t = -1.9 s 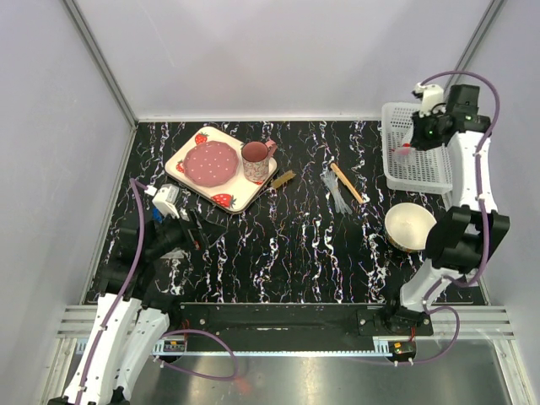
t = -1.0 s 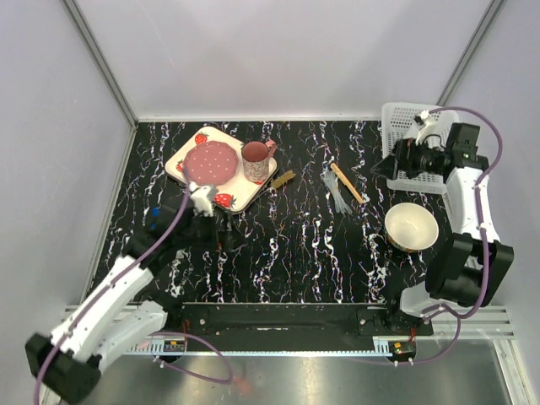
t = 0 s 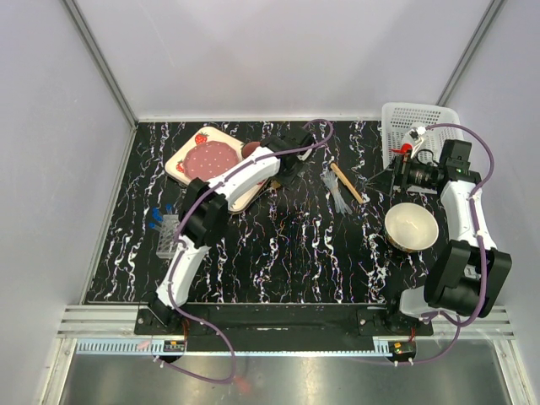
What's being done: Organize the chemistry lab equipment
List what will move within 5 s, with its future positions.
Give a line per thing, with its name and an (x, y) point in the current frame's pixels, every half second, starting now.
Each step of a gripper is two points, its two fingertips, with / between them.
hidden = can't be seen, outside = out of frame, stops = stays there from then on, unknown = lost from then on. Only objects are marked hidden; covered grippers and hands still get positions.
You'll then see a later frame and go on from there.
test tube brush: (273, 186) (273, 186) (273, 186) (279, 193) (293, 187) (300, 185) (302, 184) (347, 165) (403, 136) (408, 152) (405, 161)
robot's left gripper: (272, 178)/(284, 186) (272, 178)/(280, 184) (275, 183)/(281, 187) (281, 191)/(281, 191) (293, 186)/(293, 186) (304, 193)/(304, 193) (306, 186)/(306, 186) (275, 188)/(294, 183) (239, 217)/(262, 220) (232, 227)/(253, 232) (232, 229)/(253, 234)
robot's right gripper: (364, 183)/(375, 178) (364, 184)/(374, 178) (363, 185)/(373, 179) (359, 189)/(368, 182) (332, 214)/(340, 201) (306, 212)/(314, 209) (307, 215)/(307, 215) (341, 195)/(341, 195) (411, 154)/(411, 154) (407, 149)/(430, 148) (381, 158)/(400, 155)

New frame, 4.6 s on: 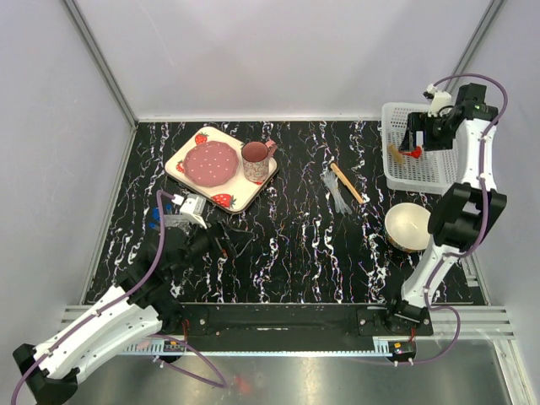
bundle of clear pipettes: (336, 192) (336, 192) (336, 192) (336, 192) (336, 189) (345, 164) (401, 145) (418, 155) (412, 172) stops
robot's left gripper: (232, 228)/(253, 233) (232, 229)/(253, 234) (232, 231)/(253, 235) (233, 232)/(255, 235) (234, 229)/(255, 232) (230, 230)/(252, 233) (229, 230)/(251, 233) (227, 231)/(250, 233) (222, 227)/(246, 230) (219, 224)/(243, 227) (218, 225)/(243, 227)
robot's right gripper: (400, 150)/(423, 149) (368, 165)/(385, 163) (333, 187)/(349, 181) (335, 199)/(345, 196) (338, 198)/(339, 198) (346, 171)/(348, 170) (413, 144)/(415, 144) (417, 154)/(431, 152) (397, 146)/(416, 143) (359, 159)/(374, 156) (346, 188)/(360, 184)

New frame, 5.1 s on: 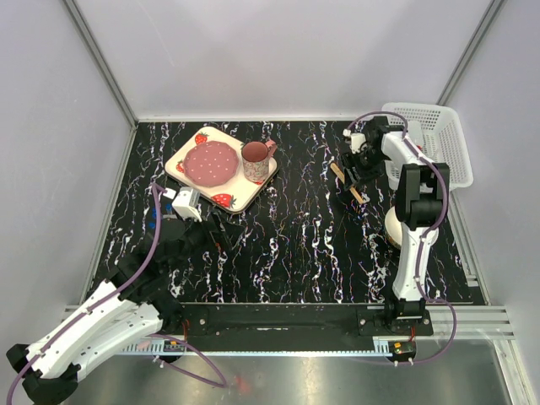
wooden test tube clamp: (347, 183) (346, 183) (348, 169) (366, 146) (402, 146) (414, 152) (410, 162) stops
robot's left gripper: (218, 225)/(243, 227) (218, 225)/(243, 226) (217, 226)/(241, 227) (216, 224)/(241, 226) (217, 224)/(241, 226) (217, 224)/(241, 226) (214, 221)/(238, 222) (180, 205)/(208, 204) (141, 205)/(173, 202) (133, 210)/(165, 207) (120, 214)/(150, 211)
robot's right gripper: (346, 189)/(359, 185) (347, 190)/(353, 188) (346, 183)/(348, 182) (380, 144)/(382, 143) (417, 149)/(419, 149) (416, 156)/(418, 156) (410, 158)/(422, 158) (408, 144)/(434, 139) (413, 146)/(448, 142) (426, 141)/(462, 145) (425, 142)/(461, 147)

